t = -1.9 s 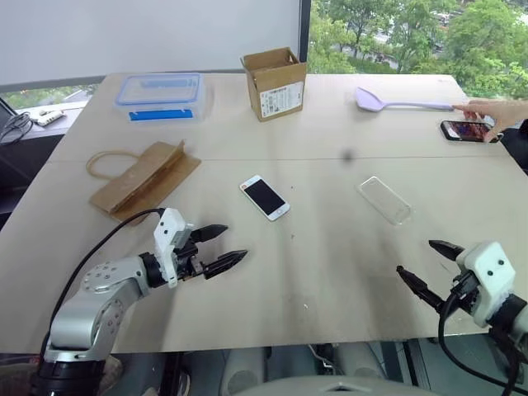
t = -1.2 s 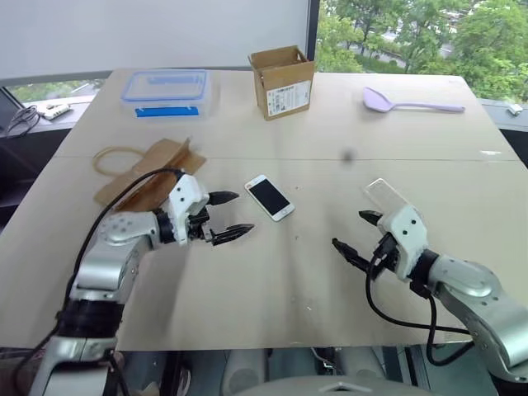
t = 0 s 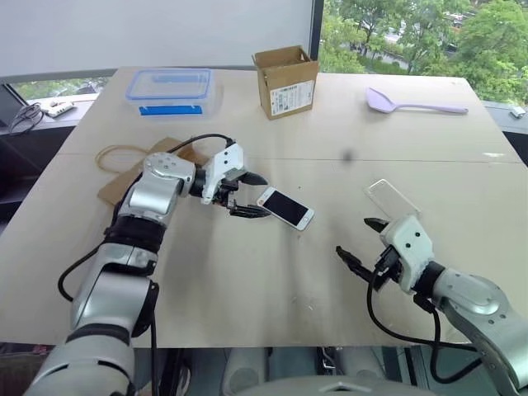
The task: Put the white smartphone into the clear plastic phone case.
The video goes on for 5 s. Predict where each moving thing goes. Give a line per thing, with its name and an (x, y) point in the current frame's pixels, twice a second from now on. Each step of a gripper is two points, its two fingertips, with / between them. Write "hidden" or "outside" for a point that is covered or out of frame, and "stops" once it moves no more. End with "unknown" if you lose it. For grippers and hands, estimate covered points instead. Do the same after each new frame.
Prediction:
white smartphone: (285, 209) (282, 210) (284, 214) (340, 242) (368, 259) (375, 264) (375, 259) (406, 264) (438, 252) (431, 229) (336, 227)
left gripper: (267, 183)/(271, 213) (278, 191)/(274, 221) (284, 200)/(277, 226) (337, 225)/(326, 252) (364, 241)/(355, 270) (333, 213)/(336, 248) (302, 213)/(302, 252) (345, 194)/(349, 230) (379, 201)/(376, 232) (383, 189)/(382, 222) (280, 183)/(291, 210)
right gripper: (364, 219)/(337, 247) (374, 235)/(344, 262) (380, 241)/(348, 267) (396, 266)/(365, 297) (414, 258)/(381, 290) (396, 256)/(374, 285) (391, 255)/(375, 280) (425, 265)/(404, 287) (460, 257)/(433, 274) (450, 234)/(423, 251) (350, 220)/(338, 246)

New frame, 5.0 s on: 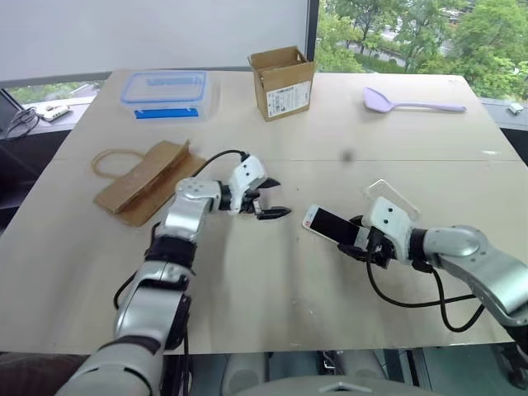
white smartphone: (336, 227) (359, 250) (364, 254) (364, 254) (364, 254) (364, 254) (364, 254) (364, 254) (362, 254) (360, 253) (354, 246)
clear plastic phone case: (392, 204) (392, 204) (393, 204) (375, 200) (306, 191) (291, 208) (285, 211) (262, 233) (258, 239) (260, 236) (261, 235)
left gripper: (280, 183)/(291, 210) (280, 187)/(294, 217) (287, 188)/(301, 221) (285, 187)/(299, 222) (261, 184)/(277, 215) (258, 199)/(270, 233) (281, 213)/(283, 226) (264, 242)/(266, 248) (254, 243)/(258, 258) (244, 226)/(251, 260) (231, 227)/(240, 265)
right gripper: (350, 220)/(338, 246) (374, 234)/(366, 269) (388, 220)/(379, 242) (375, 210)/(371, 216) (311, 198)/(310, 208) (304, 202)/(299, 233) (359, 228)/(345, 267) (375, 243)/(358, 278) (374, 242)/(359, 277) (371, 240)/(359, 274) (364, 235)/(354, 264)

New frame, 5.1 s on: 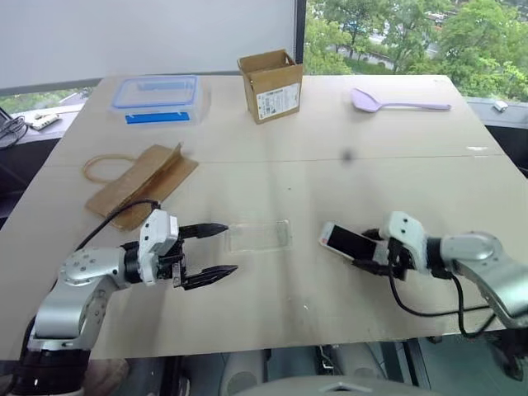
white smartphone: (352, 244) (280, 230) (271, 232) (269, 233) (269, 233) (272, 234) (288, 233) (306, 229) stops
clear plastic phone case: (261, 235) (261, 235) (259, 235) (258, 235) (258, 235) (264, 234) (284, 232) (302, 230) stops
left gripper: (229, 228)/(238, 266) (211, 238)/(223, 272) (213, 240)/(226, 274) (213, 236)/(228, 267) (201, 218)/(218, 246) (208, 211)/(226, 238) (236, 211)/(251, 239) (255, 211)/(269, 241) (254, 215)/(267, 246) (250, 224)/(261, 257) (248, 227)/(260, 261)
right gripper: (362, 234)/(352, 262) (290, 215)/(288, 246) (283, 215)/(280, 246) (279, 213)/(276, 249) (307, 207)/(303, 243) (317, 206)/(310, 239) (336, 208)/(326, 242) (358, 210)/(345, 243) (339, 204)/(328, 239) (315, 190)/(307, 229) (305, 198)/(298, 236)

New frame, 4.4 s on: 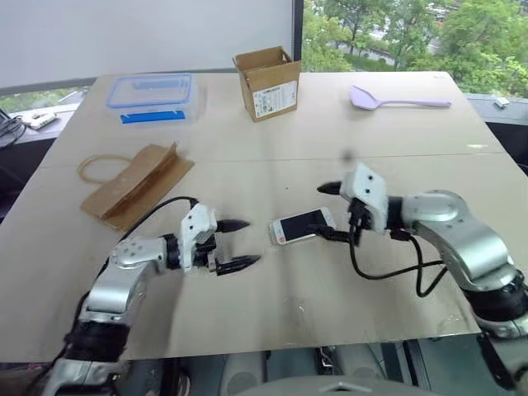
left gripper: (250, 224)/(261, 257) (249, 226)/(260, 260) (247, 229)/(259, 263) (247, 231)/(259, 266) (248, 240)/(253, 257) (247, 249)/(248, 253) (242, 253)/(242, 258) (242, 255)/(243, 259) (245, 252)/(246, 256) (254, 249)/(255, 253) (266, 241)/(267, 246)
right gripper: (317, 189)/(309, 228) (307, 196)/(300, 234) (297, 203)/(291, 241) (293, 204)/(287, 240) (291, 213)/(289, 230) (292, 222)/(292, 227) (292, 224)/(292, 229) (291, 228)/(291, 233) (282, 231)/(282, 236) (291, 230)/(291, 235) (349, 214)/(349, 219)

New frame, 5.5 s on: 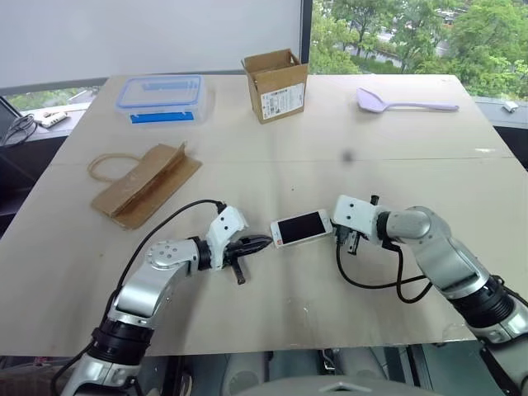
white smartphone: (302, 228) (299, 231) (299, 234) (300, 236) (300, 236) (300, 236) (301, 237) (301, 237) (301, 238) (299, 239) (297, 240)
clear plastic phone case: (302, 229) (299, 232) (299, 235) (300, 237) (300, 237) (300, 237) (301, 237) (301, 238) (301, 238) (299, 240) (297, 241)
left gripper: (271, 238)/(272, 242) (267, 235)/(268, 239) (264, 233)/(265, 238) (283, 225)/(284, 229) (296, 228)/(297, 232) (295, 230)/(296, 234) (295, 232)/(296, 236) (295, 233)/(296, 237) (295, 234)/(295, 238) (292, 238)/(292, 242) (290, 240)/(291, 243)
right gripper: (332, 221)/(332, 225) (330, 229)/(330, 233) (334, 233)/(334, 237) (339, 223)/(339, 227) (323, 224)/(323, 229) (322, 224)/(322, 228) (323, 227)/(323, 232) (324, 231)/(324, 235) (323, 234)/(323, 238) (320, 235)/(320, 239) (318, 235)/(318, 239)

